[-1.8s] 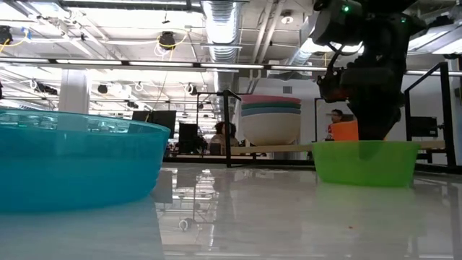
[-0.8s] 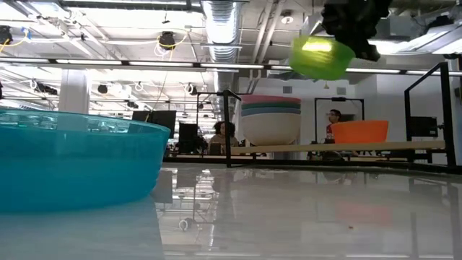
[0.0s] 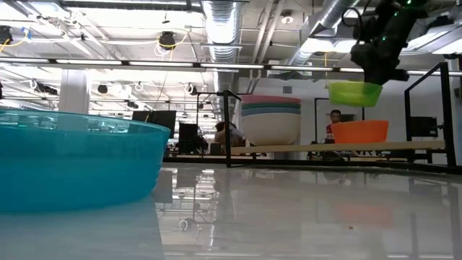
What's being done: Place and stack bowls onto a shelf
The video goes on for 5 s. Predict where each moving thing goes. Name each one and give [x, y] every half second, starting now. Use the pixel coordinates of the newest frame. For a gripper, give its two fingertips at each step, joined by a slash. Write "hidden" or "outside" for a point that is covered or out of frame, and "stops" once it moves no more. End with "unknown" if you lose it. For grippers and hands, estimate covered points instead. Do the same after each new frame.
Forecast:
translucent green bowl: [354, 94] [358, 112] [359, 112] [364, 114] [364, 122] [364, 128] stops
robot's right gripper: [364, 96]/[365, 96] [366, 113]/[367, 114] [368, 117]/[369, 118] [368, 113]/[369, 114] [369, 122]/[369, 122] [363, 123]/[367, 125] [341, 77]/[346, 83] outside/[373, 13] [431, 31]/[426, 47] outside outside

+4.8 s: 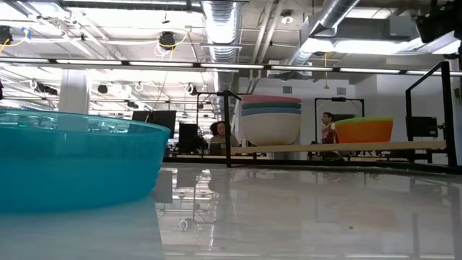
translucent green bowl: [363, 129] [358, 131] [353, 132] [347, 134] stops
orange bowl: [364, 132] [358, 134] [353, 135] [347, 136] stops
black-framed wooden shelf: [339, 132] [332, 133] [326, 135] [319, 136] stops
stack of pastel bowls: [271, 120] [266, 120] [262, 120] [257, 121] stops
robot's right gripper: outside outside [460, 114]/[461, 111] [443, 115]/[446, 112] [433, 87]/[439, 87] [407, 34]/[413, 44] [418, 79]/[422, 79] [407, 85]/[413, 83] [398, 66]/[402, 68] outside outside

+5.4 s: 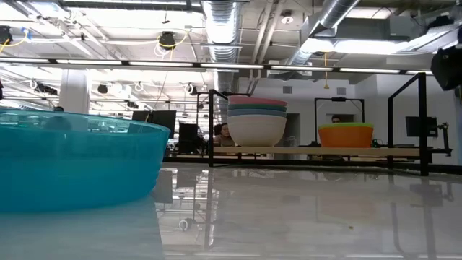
translucent pink bowl: hidden hidden [458, 13] hidden [331, 55] [339, 97] [344, 116] [347, 123] [347, 131] stops
robot's left gripper: outside outside outside outside outside [187, 1]/outside [187, 2]/outside [187, 2]/outside [187, 2]/outside outside outside
robot's right gripper: outside outside outside outside [330, 56]/[331, 57] [338, 98]/[338, 99] [342, 119]/[342, 120] [347, 123]/[347, 123] [342, 113]/[345, 116] [306, 42]/[308, 50] [278, 6]/[276, 20]

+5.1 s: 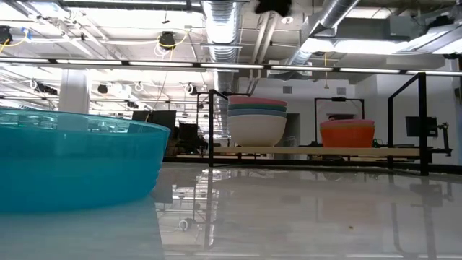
translucent blue bowl: [77, 160] [77, 160] [77, 160] [96, 149] [185, 89] [293, 5] [328, 61] [340, 102] [347, 113] [354, 128] [354, 128]
robot's left gripper: outside outside outside outside outside outside outside [192, 7]/outside [200, 13]/[207, 0] [199, 14]/[206, 1] outside
robot's right gripper: [264, 3]/[263, 17] [187, 0]/[193, 24] [131, 84]/[150, 104] [143, 164]/[165, 173] [200, 134]/[202, 135] [286, 23]/[287, 24] [326, 67]/[327, 68] [339, 115]/[340, 115] [347, 128]/[347, 128] [346, 125]/[350, 129] [322, 52]/[324, 64]

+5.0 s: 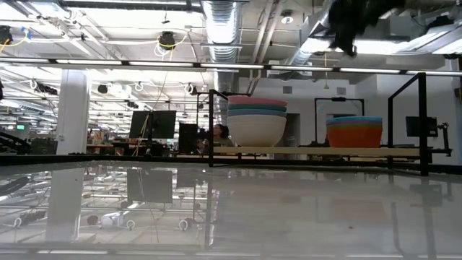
robot's left gripper: outside outside outside outside [120, 35]/[108, 11] [118, 42]/[103, 17] [110, 35]/[90, 6] [106, 38]/[82, 10] [102, 52]/[76, 30] [116, 68]/[100, 51] [116, 68]/[100, 51]
robot's right gripper: [322, 52]/[324, 64] outside outside outside outside/[373, 21] [385, 10]/[367, 34] outside/[380, 24] [400, 38]/[379, 60] [401, 49]/[380, 71] stops

